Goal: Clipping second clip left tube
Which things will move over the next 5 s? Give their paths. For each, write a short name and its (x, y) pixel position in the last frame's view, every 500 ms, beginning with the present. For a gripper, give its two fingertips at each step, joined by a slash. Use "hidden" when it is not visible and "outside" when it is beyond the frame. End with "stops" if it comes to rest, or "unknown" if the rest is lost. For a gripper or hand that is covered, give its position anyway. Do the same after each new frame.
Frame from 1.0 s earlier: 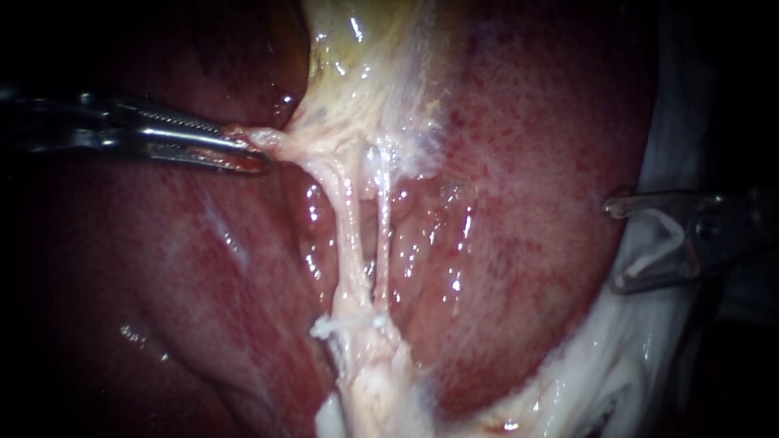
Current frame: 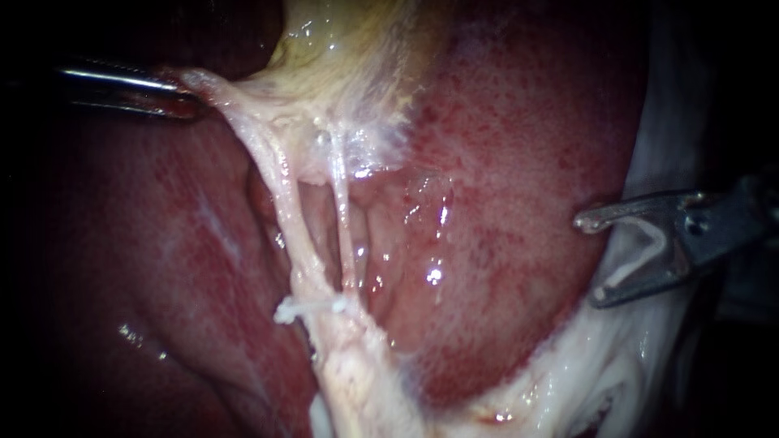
white surgical clip: (635, 254) (510, 263) (418, 272) (387, 281) (370, 285) (351, 289) (328, 299) (305, 311) (284, 322) (275, 328) (275, 328)
white surgical clip: (310, 308) (310, 308) (310, 308) (310, 308) (308, 308) (307, 308) (301, 317) (294, 328) (287, 339) (284, 348) (284, 349)
right gripper: (576, 220)/(594, 299) (451, 231)/(456, 315) (366, 245)/(362, 320) (340, 257)/(333, 326) (327, 264)/(314, 326) (315, 268)/(298, 329) (290, 279)/(275, 338) (262, 292)/(250, 347) (238, 308)/(229, 356) (229, 330)/(225, 355) (228, 333)/(225, 348)

